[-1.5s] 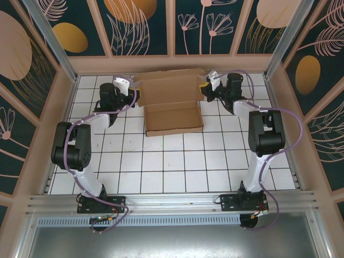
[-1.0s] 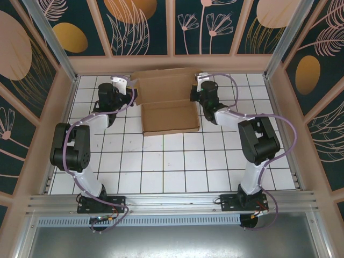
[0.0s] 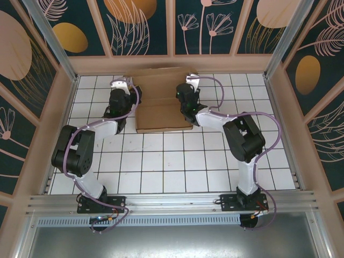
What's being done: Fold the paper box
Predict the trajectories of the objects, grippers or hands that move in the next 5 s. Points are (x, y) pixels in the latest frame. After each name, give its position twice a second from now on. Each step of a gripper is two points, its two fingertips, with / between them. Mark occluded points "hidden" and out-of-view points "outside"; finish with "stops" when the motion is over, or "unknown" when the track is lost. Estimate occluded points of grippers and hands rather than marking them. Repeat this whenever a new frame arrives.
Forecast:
brown cardboard box: (162, 101) (162, 106) (162, 111) (162, 116) (160, 121) (159, 124) (157, 125) (158, 124) (159, 123) (163, 123) (163, 123)
robot's left gripper: (134, 87)/(138, 86) (133, 99)/(137, 98) (134, 109)/(138, 108) (134, 108)/(138, 107) (133, 113)/(134, 112) (132, 114)/(133, 114) (132, 116)/(133, 115) (133, 119)/(135, 117) (129, 121)/(137, 113) (125, 133)/(133, 124) (100, 130)/(108, 119)
robot's right gripper: (188, 84)/(188, 84) (190, 94)/(190, 94) (190, 101)/(190, 101) (191, 103)/(192, 104) (190, 109)/(190, 109) (190, 112)/(190, 112) (183, 114)/(186, 114) (181, 115)/(184, 115) (186, 116)/(189, 116) (192, 113)/(195, 113) (190, 118)/(193, 118)

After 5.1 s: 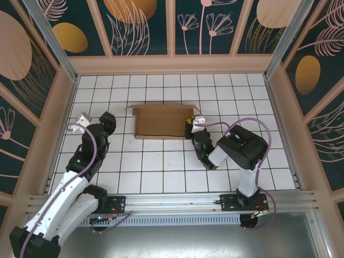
robot's left gripper: (99, 123)/(107, 114) (138, 89)/(141, 88) (149, 104)/(152, 103) (148, 121)/(151, 120) (147, 127)/(151, 125) (127, 118)/(136, 113) (128, 125)/(136, 121) (131, 120)/(136, 117) (128, 114)/(136, 109) (137, 115)/(142, 113) (137, 113)/(140, 111)
robot's right gripper: (190, 119)/(193, 118) (187, 119)/(197, 116) (196, 124)/(206, 122) (205, 112)/(215, 112) (198, 117)/(211, 118) (195, 118)/(209, 122) (190, 125)/(201, 129) (190, 121)/(194, 123) (190, 117)/(200, 122) (190, 115)/(200, 121) (190, 112)/(197, 119)

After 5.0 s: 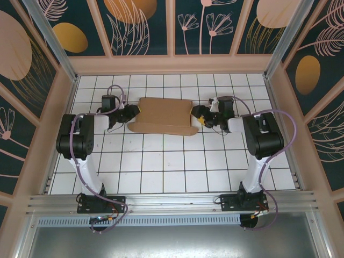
brown cardboard box: (164, 116) (164, 116) (163, 115) (171, 115) (176, 109) (174, 101) (175, 102) (174, 103) (173, 100) (170, 97) (168, 96)
robot's left gripper: (137, 113)/(140, 111) (137, 112)/(138, 111) (137, 112)/(138, 111) (128, 110)/(132, 104) (151, 115)/(157, 105) (155, 117)/(160, 108) (154, 119)/(160, 110) (158, 118)/(163, 109) (159, 115)/(163, 106) (157, 108)/(161, 100) (156, 108)/(160, 101)
robot's right gripper: (190, 112)/(197, 119) (184, 109)/(192, 116) (179, 113)/(183, 119) (188, 118)/(190, 123) (194, 111)/(195, 115) (189, 109)/(192, 111) (191, 109)/(194, 111) (188, 111)/(192, 113) (186, 109)/(189, 111) (183, 106)/(183, 110) (182, 106)/(182, 110)

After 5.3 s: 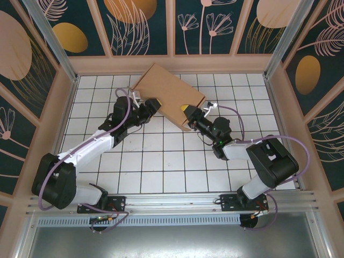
brown cardboard box: (168, 97) (169, 97) (170, 97) (167, 95) (160, 92) (155, 93) (148, 97) (149, 104) (151, 109) (151, 111) (151, 120)
robot's left gripper: (156, 110)/(161, 104) (156, 110)/(162, 103) (156, 110)/(163, 103) (157, 106)/(163, 99) (153, 96)/(155, 90) (149, 97)/(151, 92) (141, 102)/(144, 95) (143, 107)/(146, 100) (145, 109)/(148, 102) (144, 112)/(149, 102) (126, 107)/(133, 99)
robot's right gripper: (182, 107)/(182, 111) (182, 107)/(183, 111) (183, 107)/(184, 111) (184, 105)/(184, 109) (176, 103)/(174, 108) (175, 108)/(173, 114) (192, 106)/(202, 102) (181, 131)/(192, 115) (171, 132)/(179, 118) (170, 128)/(175, 118) (173, 133)/(179, 124)

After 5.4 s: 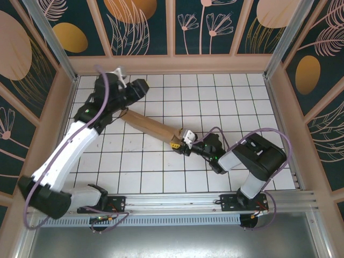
robot's left gripper: (140, 88)/(146, 84) (150, 112)/(156, 108) (149, 113)/(154, 109) (150, 110)/(154, 106) stops
robot's right gripper: (171, 142)/(176, 133) (173, 141)/(177, 132) (176, 139)/(182, 129) (183, 134)/(189, 124) (187, 110)/(190, 110) (180, 119)/(184, 124) (177, 122)/(182, 127) (179, 123)/(183, 128) (178, 124)/(182, 129) (181, 117)/(186, 121) (161, 119)/(164, 120)

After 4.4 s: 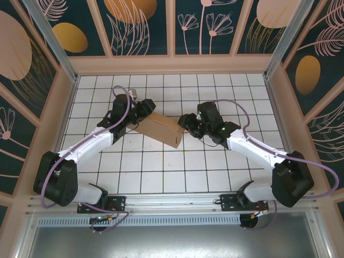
brown cardboard box: (156, 128) (155, 127) (154, 127) (153, 126) (153, 126) (157, 126) (159, 127) (159, 127) (159, 127) (159, 127) (168, 127)
robot's left gripper: (150, 108)/(155, 104) (151, 109)/(156, 105) (143, 105)/(149, 100) (115, 103)/(122, 96) (121, 110)/(127, 103) (125, 113)/(128, 106) (123, 119)/(127, 109) (103, 107)/(114, 102) (103, 104)/(114, 101) (108, 123)/(113, 117) (129, 128)/(132, 123)
robot's right gripper: (179, 122)/(184, 127) (162, 115)/(166, 116) (162, 121)/(164, 121) (162, 120)/(164, 121) (162, 120)/(164, 120) (164, 119)/(168, 120) (165, 115)/(174, 113) (188, 113)/(196, 106) (186, 125)/(193, 111) (184, 127)/(190, 113) (189, 120)/(196, 106)

